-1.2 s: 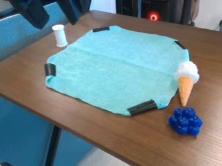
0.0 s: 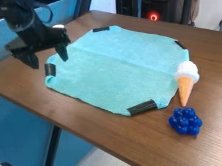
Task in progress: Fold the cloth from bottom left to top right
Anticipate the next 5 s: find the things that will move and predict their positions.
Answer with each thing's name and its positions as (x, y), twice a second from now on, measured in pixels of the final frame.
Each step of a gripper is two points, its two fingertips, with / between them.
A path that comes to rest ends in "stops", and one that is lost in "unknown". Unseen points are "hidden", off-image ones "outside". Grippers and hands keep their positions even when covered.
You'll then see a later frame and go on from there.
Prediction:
turquoise cloth with black taped corners: (118, 69) (118, 69) (118, 69) (116, 69) (113, 70) (122, 68) (130, 66) (136, 64) (140, 63) (144, 62) (149, 59)
black robot gripper: (36, 68)/(66, 61) (32, 74)/(59, 67) (29, 78)/(54, 73) (34, 79)/(51, 77) (42, 76)/(48, 78) (65, 52)/(70, 53) (100, 36)/(105, 36) (123, 31)/(128, 30) (138, 34)/(143, 32) (153, 36)/(157, 34) (164, 37)/(168, 35)

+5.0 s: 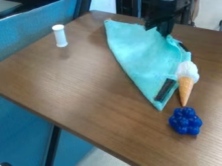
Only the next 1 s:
black robot gripper: (164, 37)/(168, 35) (168, 42)/(174, 39) (163, 44)/(179, 37)

